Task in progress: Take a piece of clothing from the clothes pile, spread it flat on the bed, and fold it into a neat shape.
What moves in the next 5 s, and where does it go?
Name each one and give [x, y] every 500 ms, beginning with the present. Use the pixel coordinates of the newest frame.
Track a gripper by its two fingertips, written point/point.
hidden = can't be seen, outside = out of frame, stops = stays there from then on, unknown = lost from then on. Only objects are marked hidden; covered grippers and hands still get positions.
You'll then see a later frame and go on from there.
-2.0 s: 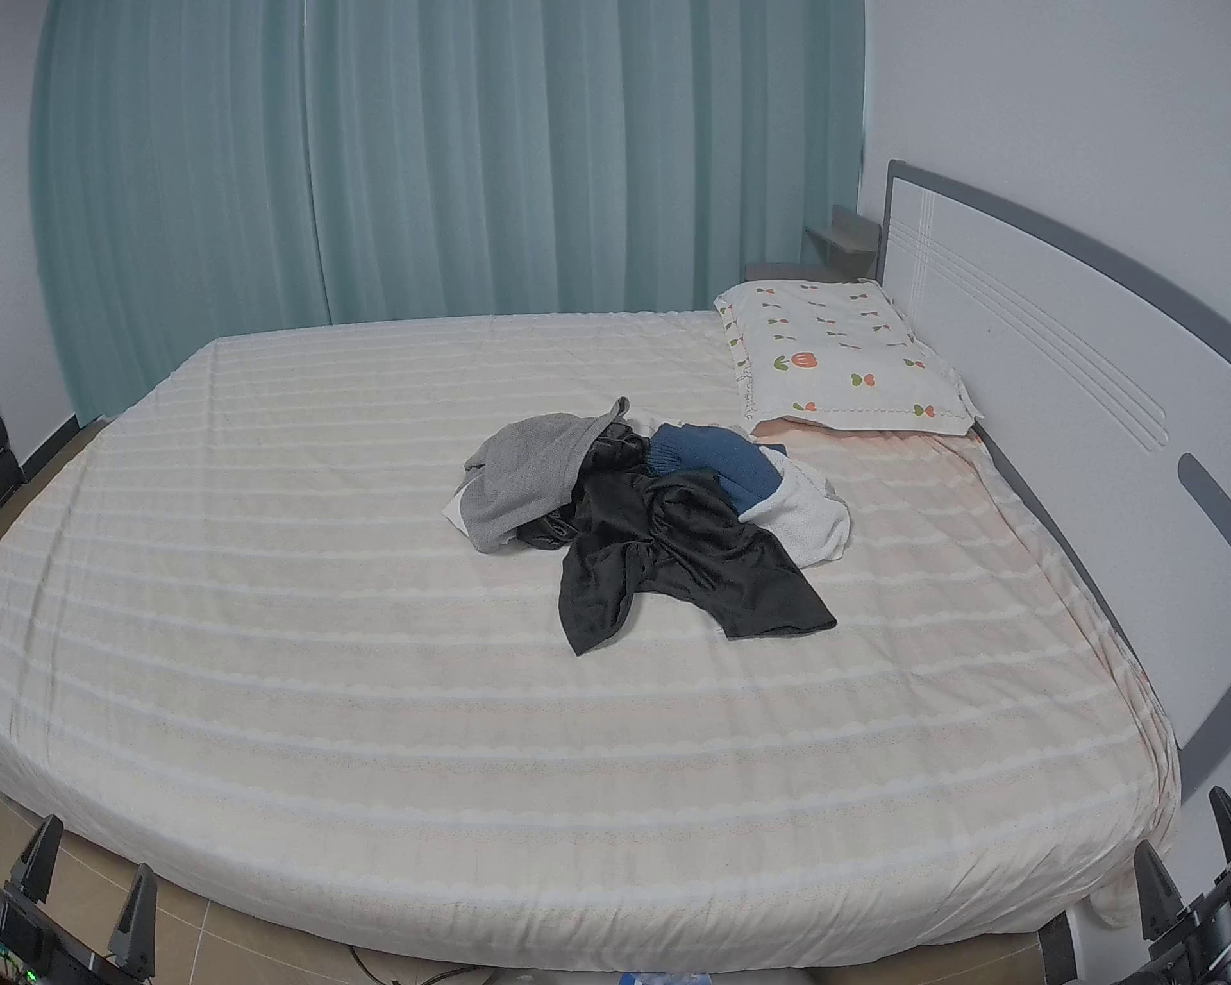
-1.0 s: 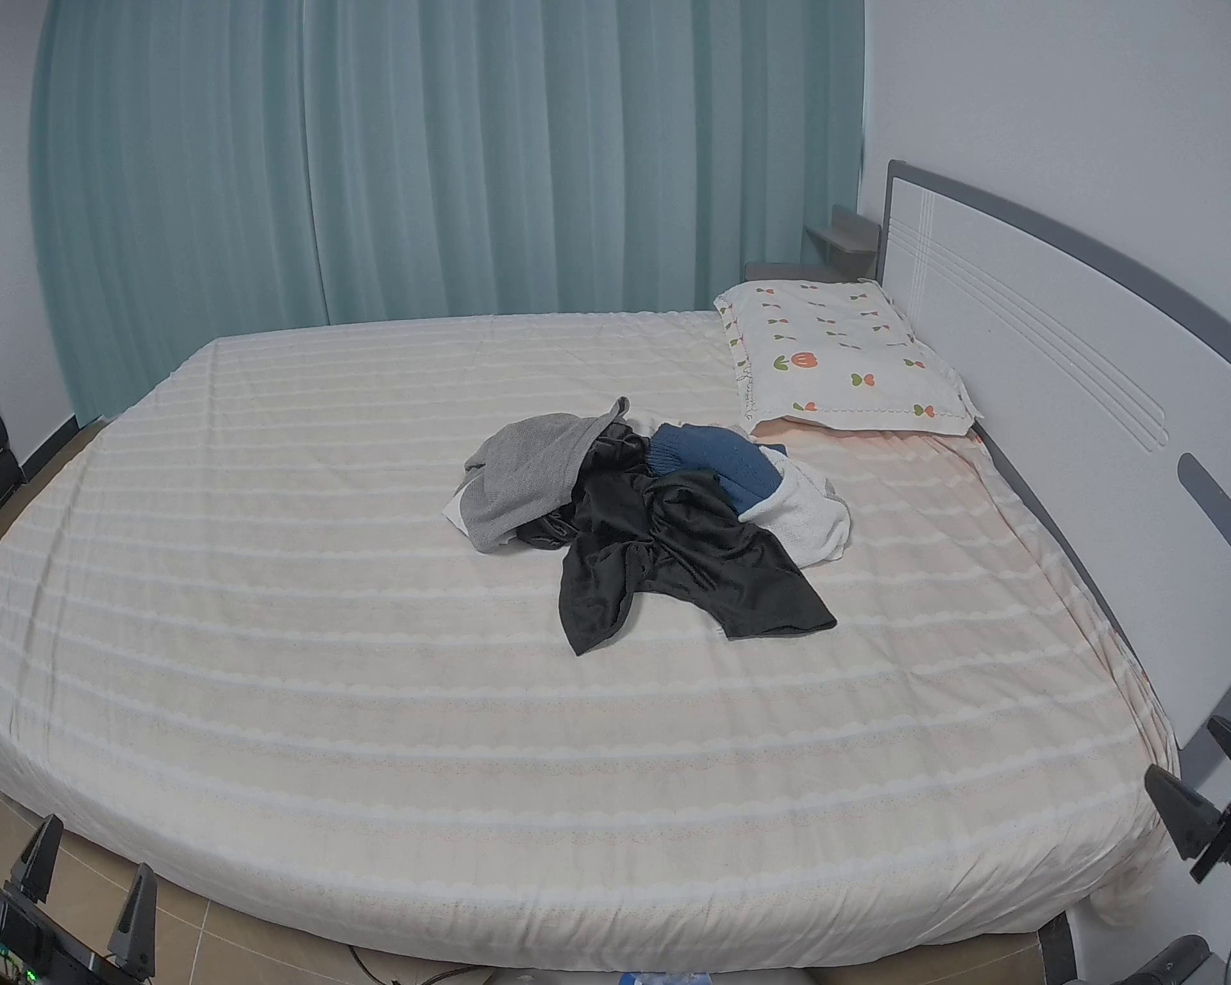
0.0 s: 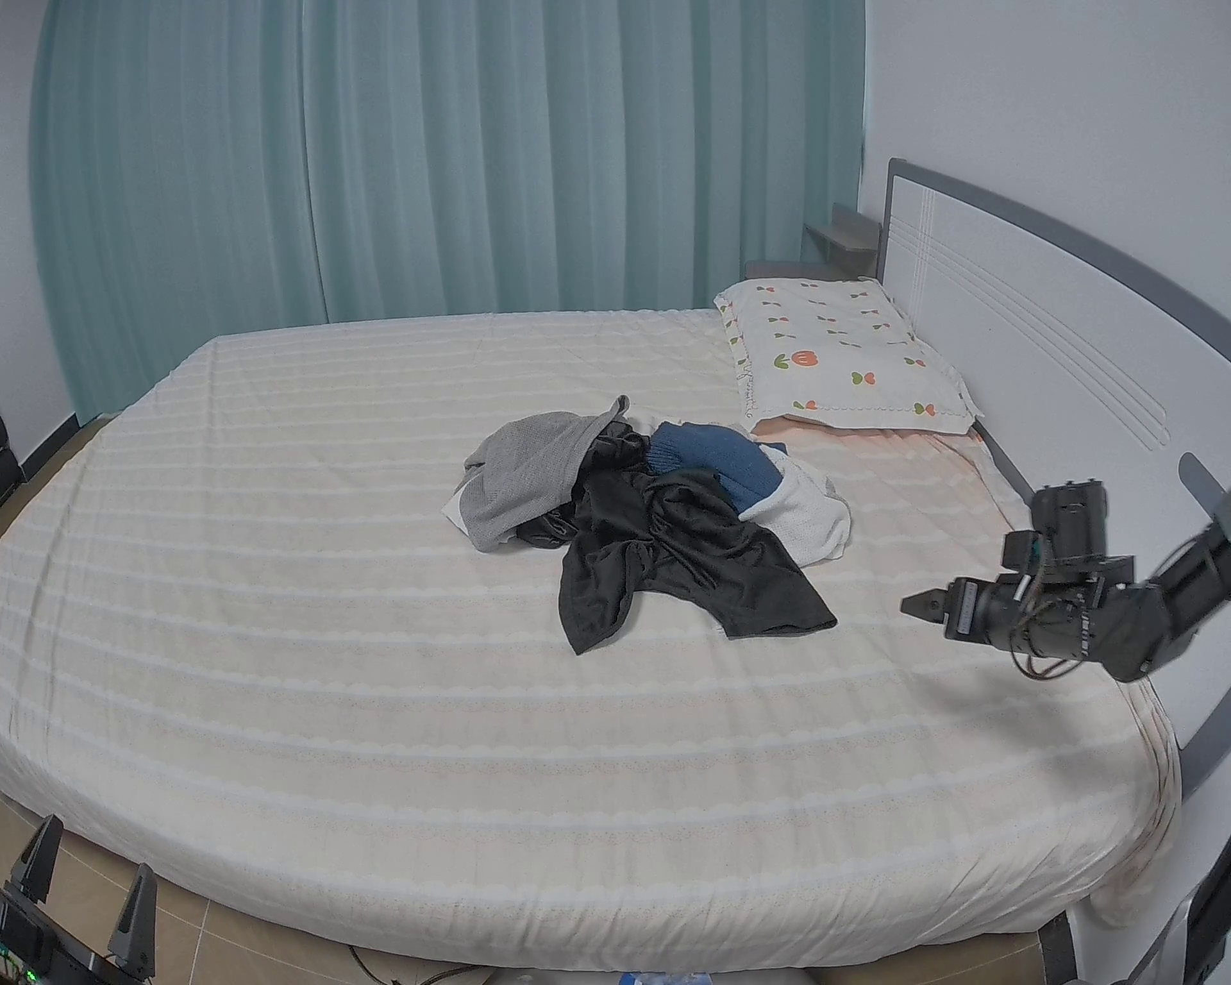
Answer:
black T-shirt: [677, 552] [677, 552] [677, 552] [679, 552] [687, 568] [694, 585] [751, 591] [800, 573] [800, 573] [793, 589] [797, 567]
robot's left gripper: [60, 820]/[147, 868] [61, 820]/[147, 868] [61, 820]/[147, 868] [60, 820]/[147, 868] [60, 820]/[147, 868] [60, 820]/[147, 868] [62, 820]/[150, 871] [29, 756]/[102, 828] [172, 706]/[253, 761] [355, 711]/[444, 745] [500, 702]/[590, 729]
robot's right gripper: [893, 590]/[966, 606] [780, 570]/[848, 592] [749, 592]/[807, 609] [789, 600]/[794, 602] [807, 641]/[813, 643] [839, 548]/[844, 552] [900, 474]/[904, 479] [927, 389]/[929, 396] [915, 384]/[918, 390] [890, 410]/[893, 416] [891, 378]/[894, 385]

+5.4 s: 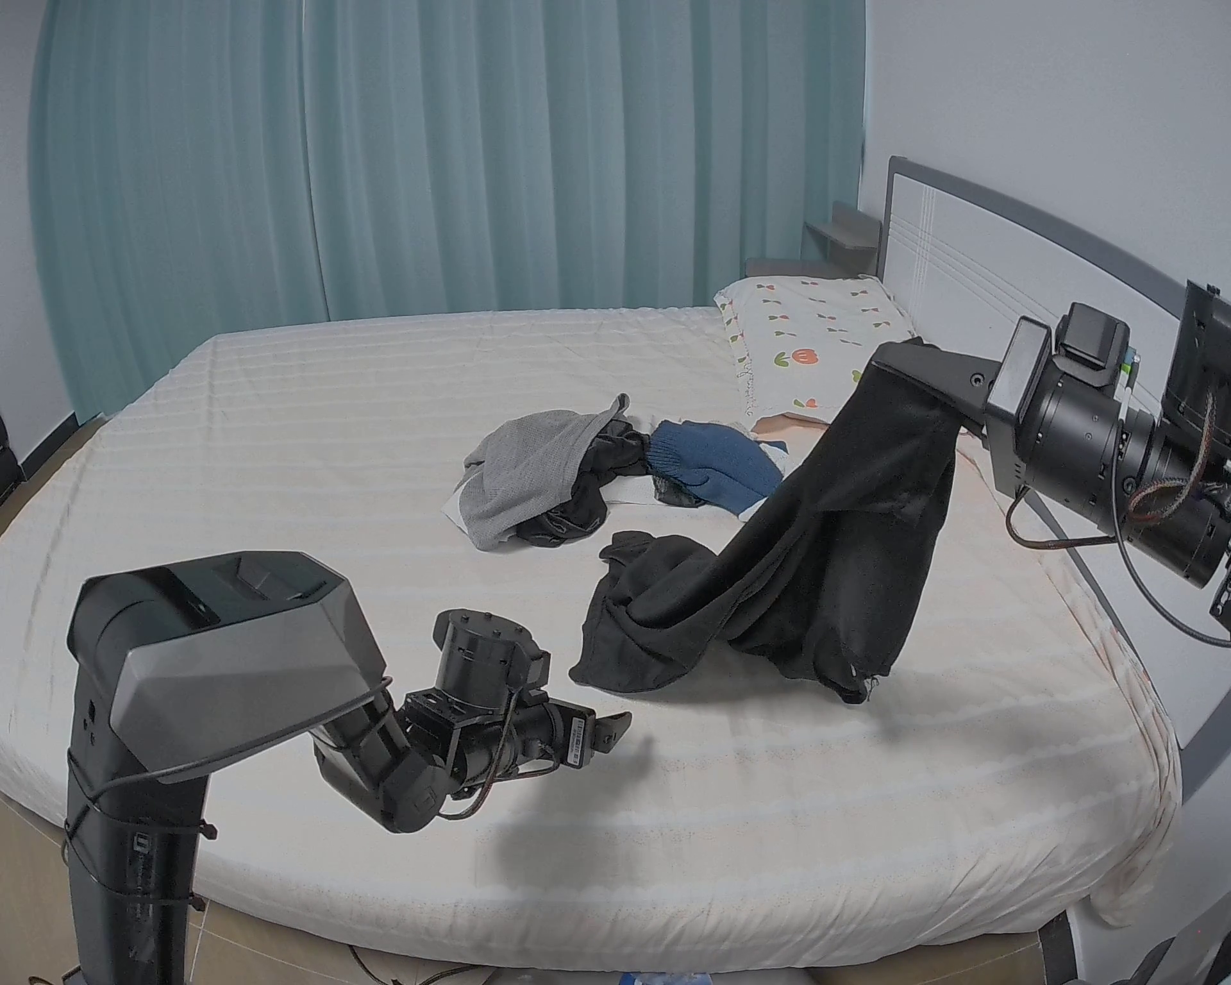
black T-shirt: [800, 550] [788, 567] [776, 583] [756, 593] [723, 593] [702, 604] [690, 622] [677, 641] [687, 633] [706, 629] [723, 641]
robot's left gripper: [539, 695]/[625, 718] [559, 668]/[643, 686] [587, 682]/[593, 682] [540, 591]/[546, 589] [435, 436]/[440, 432] [466, 546]/[470, 541] [498, 606]/[502, 600] [496, 603]/[500, 597] [484, 588]/[487, 582] stops
robot's right gripper: [884, 337]/[887, 344] [854, 304]/[857, 311] [866, 338]/[869, 344] [833, 391]/[837, 396] [843, 322]/[847, 327] [822, 533]/[826, 538] [807, 574]/[811, 578] [802, 584]/[806, 588] [808, 570]/[813, 574] [818, 542]/[823, 547] [821, 533]/[826, 538]

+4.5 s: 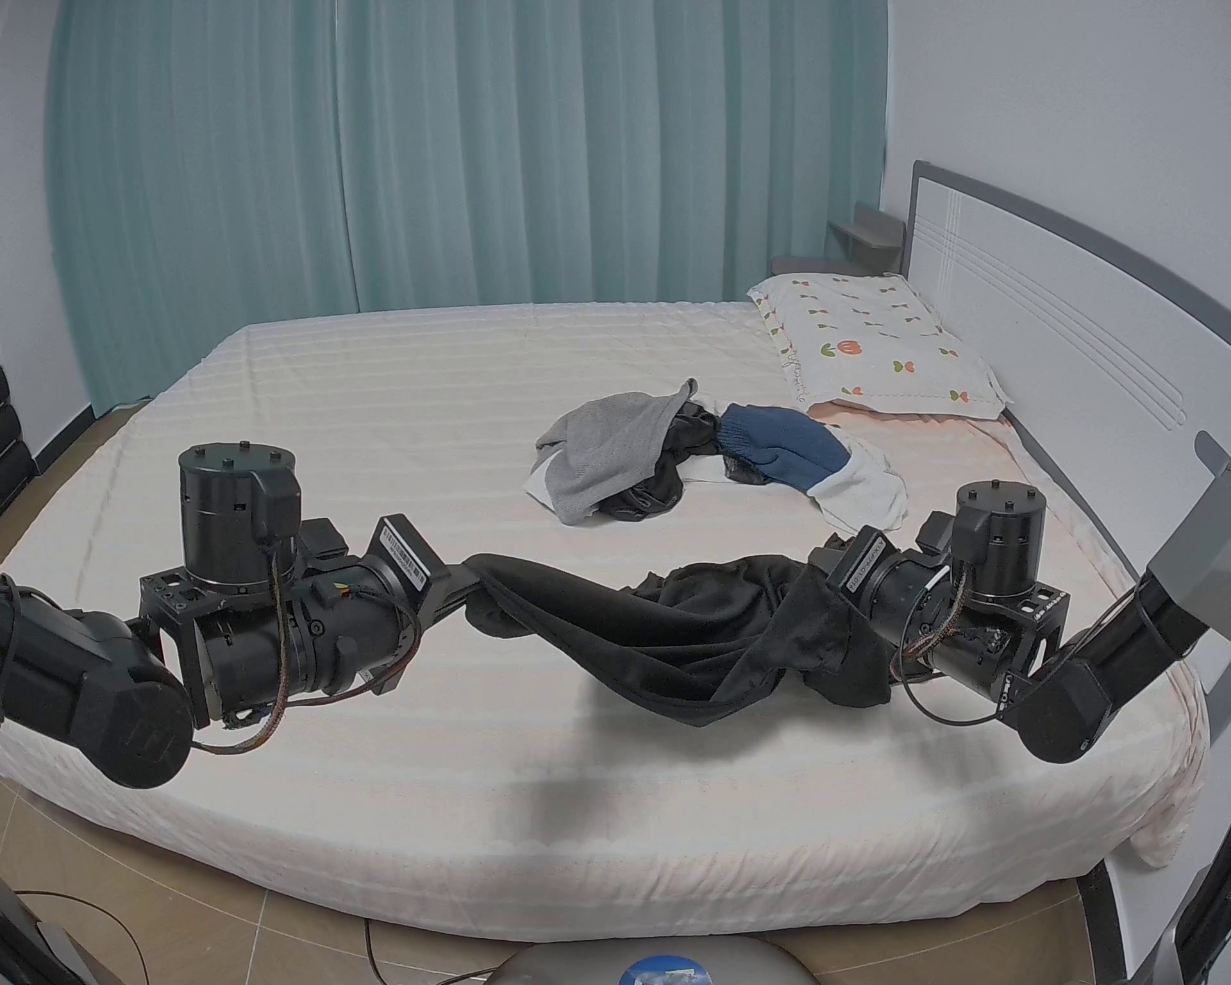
black T-shirt: [706, 629] [723, 641] [737, 639] [743, 640] [747, 641] [747, 642] [729, 649] [705, 652] [689, 561] [708, 529] [706, 578]
robot's left gripper: [481, 583]/[484, 577] [480, 586]/[484, 580] [480, 588]/[483, 582] [469, 584]/[473, 578] [466, 579]/[470, 572] [460, 572]/[464, 565] [439, 598]/[442, 592] [392, 607]/[396, 601] [311, 451]/[315, 444] [348, 313]/[352, 305] [421, 364]/[425, 358]
robot's right gripper: [818, 542]/[823, 547] [821, 533]/[826, 538] [830, 522]/[834, 527] [836, 509]/[840, 514] [841, 498]/[845, 503] [852, 497]/[856, 502] [889, 535]/[893, 539] [958, 544]/[962, 549] [1114, 291]/[1115, 300] [1074, 142]/[1077, 150] [967, 212]/[971, 218]

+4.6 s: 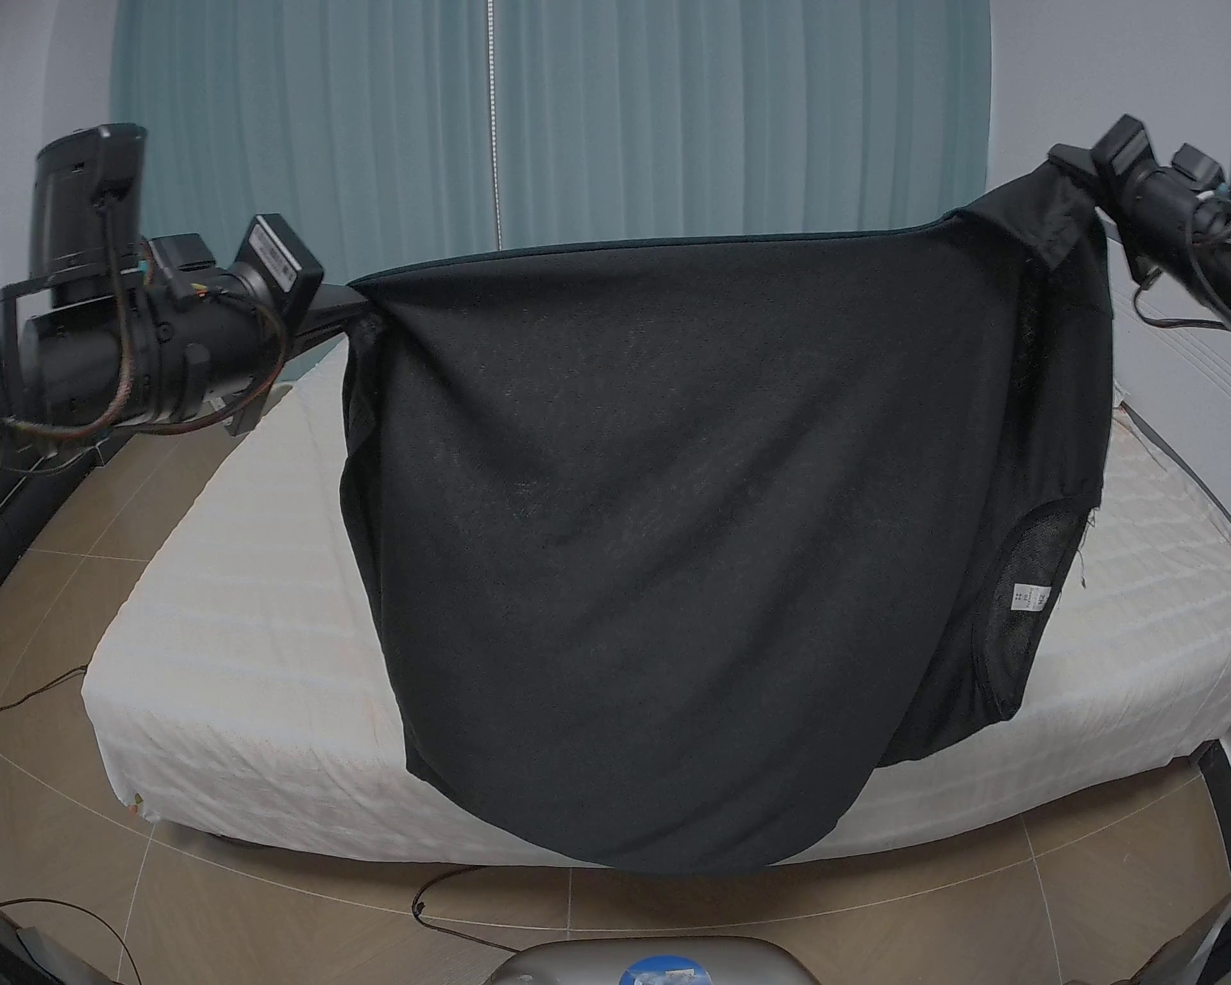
black T-shirt: [714, 527] [705, 591] [696, 655] [689, 712] [687, 725] [687, 725] [687, 725] [685, 718] [683, 700] [680, 683] [662, 681]
robot's left gripper: [369, 319]/[373, 312] [426, 373]/[430, 367] [470, 480]/[474, 476] [494, 531]/[498, 527] [457, 580]/[509, 522] [431, 584]/[481, 525] [431, 618]/[476, 556] [429, 654]/[473, 588] [407, 695]/[453, 625] [410, 743]/[459, 674] [411, 745]/[461, 676]
robot's right gripper: [1044, 152]/[1047, 160] [953, 219]/[957, 226] [890, 341]/[894, 346] [859, 462]/[865, 468] [839, 482]/[889, 528] [888, 531]/[930, 587] [904, 597]/[938, 660] [929, 643]/[973, 693] [930, 654]/[976, 703] [922, 676]/[971, 723] [909, 683]/[959, 729]

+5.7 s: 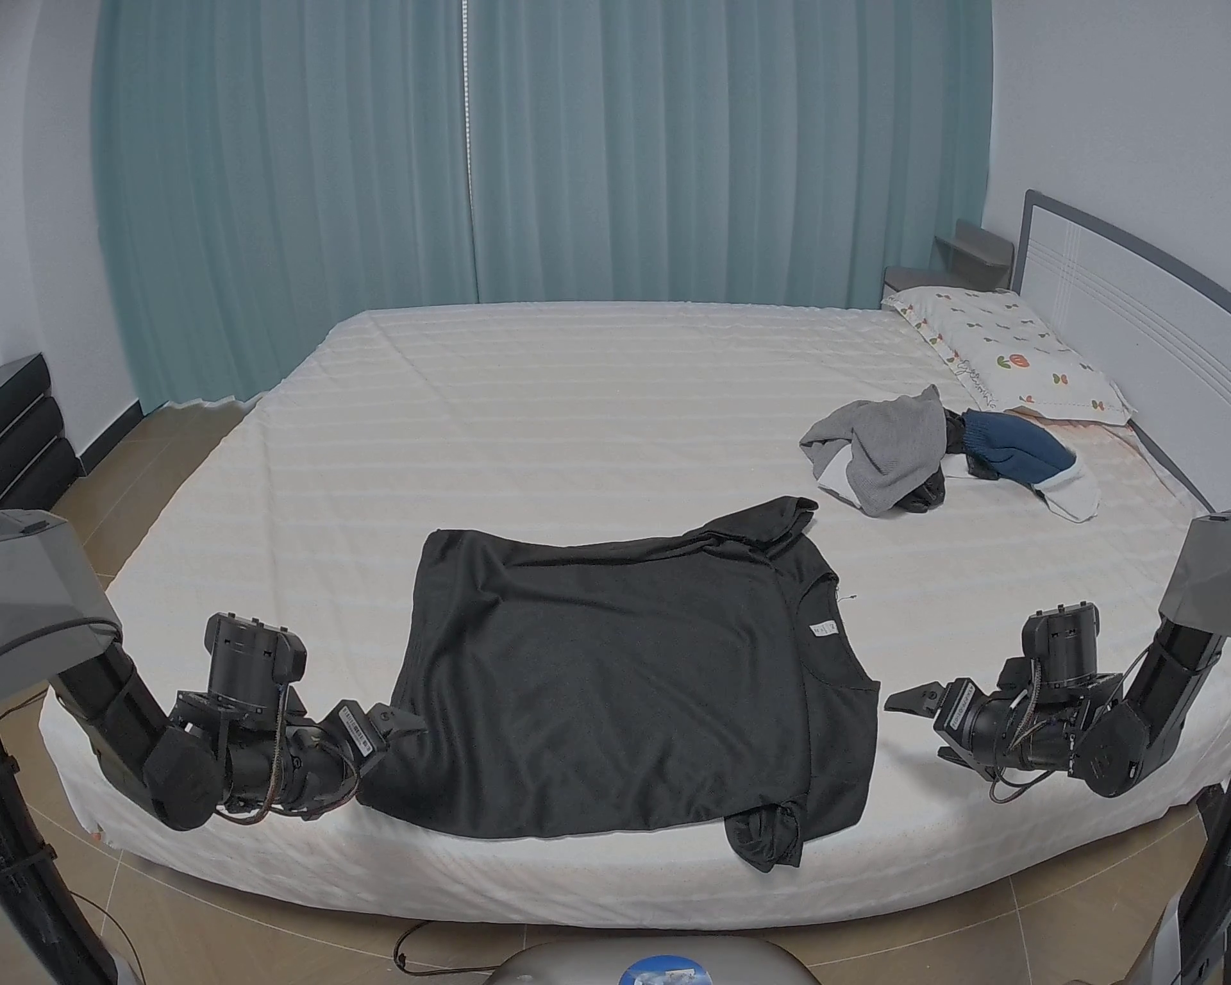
black T-shirt: [633, 683] [633, 683] [633, 683] [634, 678] [635, 670] [635, 665] [629, 642] [615, 629] [607, 624] stops
robot's left gripper: [356, 790]/[417, 732] [350, 807]/[412, 752] [360, 810]/[421, 757] [372, 776]/[376, 773] [342, 737]/[345, 733] [327, 709]/[329, 705] [307, 663]/[309, 660] [286, 634]/[288, 630] [279, 640]/[281, 636] [283, 650]/[284, 645] [286, 657]/[287, 653]
robot's right gripper: [890, 697]/[941, 744] [884, 703]/[936, 750] [879, 705]/[931, 751] [862, 711]/[915, 755] [835, 705]/[888, 746] [849, 672]/[851, 674] [839, 586]/[841, 588] [809, 561]/[812, 563] [782, 547]/[794, 558] [790, 559]/[840, 605] [738, 662]/[797, 710]

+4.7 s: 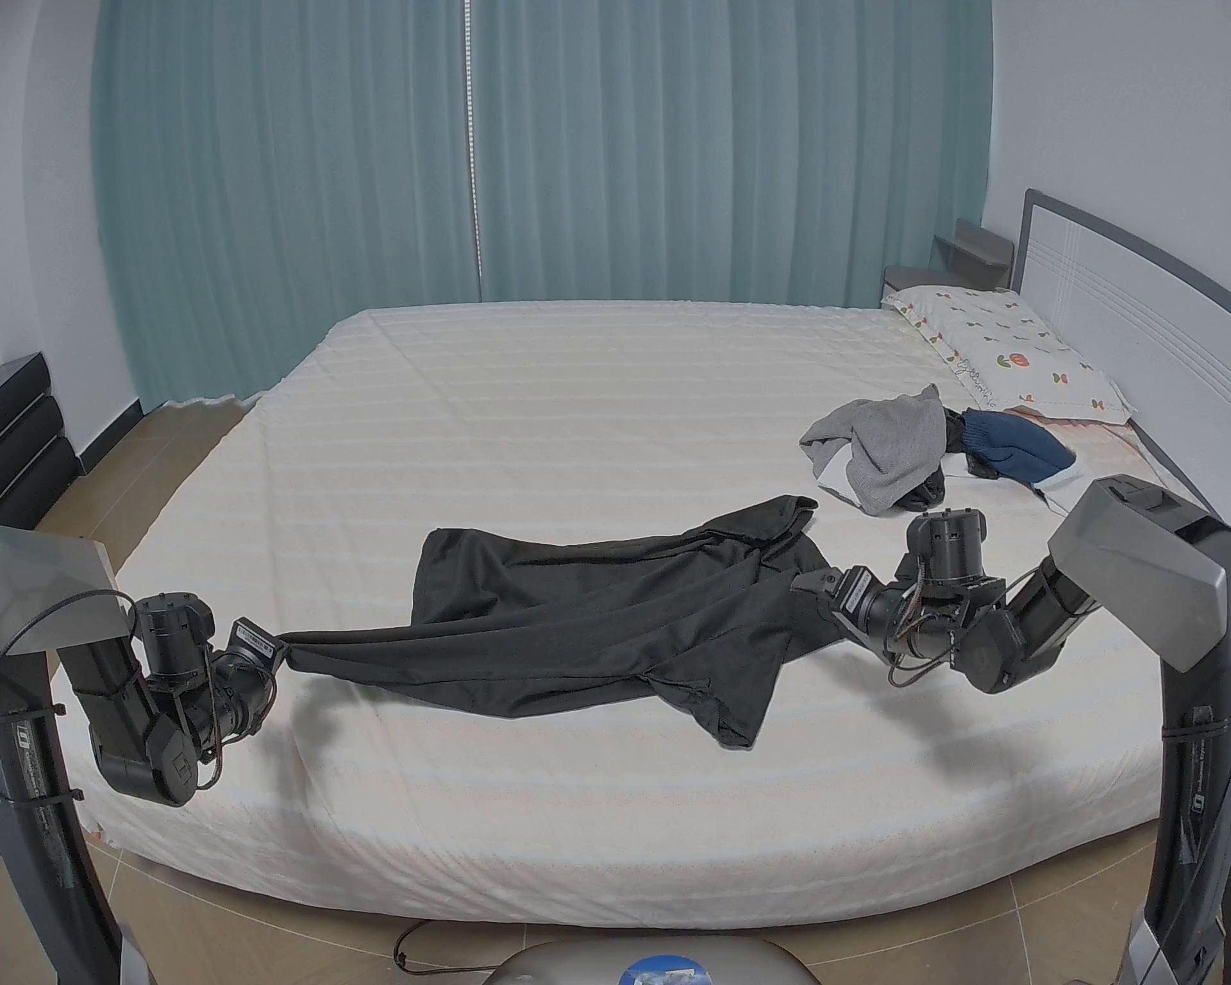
black T-shirt: [606, 623] [607, 624] [609, 625] [615, 635] [629, 666] [635, 684] [639, 695] [640, 697] [647, 703] [664, 714] [673, 745]
robot's left gripper: [283, 652]/[285, 648] [286, 658]/[288, 654] [287, 657]/[288, 654] [293, 668]/[295, 664] [319, 757]/[322, 754] [329, 811]/[332, 810] [304, 825]/[369, 803] [300, 786]/[366, 746] [294, 768]/[355, 721] [296, 758]/[354, 706] [312, 733]/[363, 672]
robot's right gripper: [795, 587]/[845, 636] [726, 677]/[786, 723] [740, 699]/[747, 704] [799, 731]/[803, 733] [875, 782]/[878, 784] [918, 846]/[922, 847] [902, 828]/[955, 848] [887, 706]/[937, 759] [907, 688]/[951, 748] stops

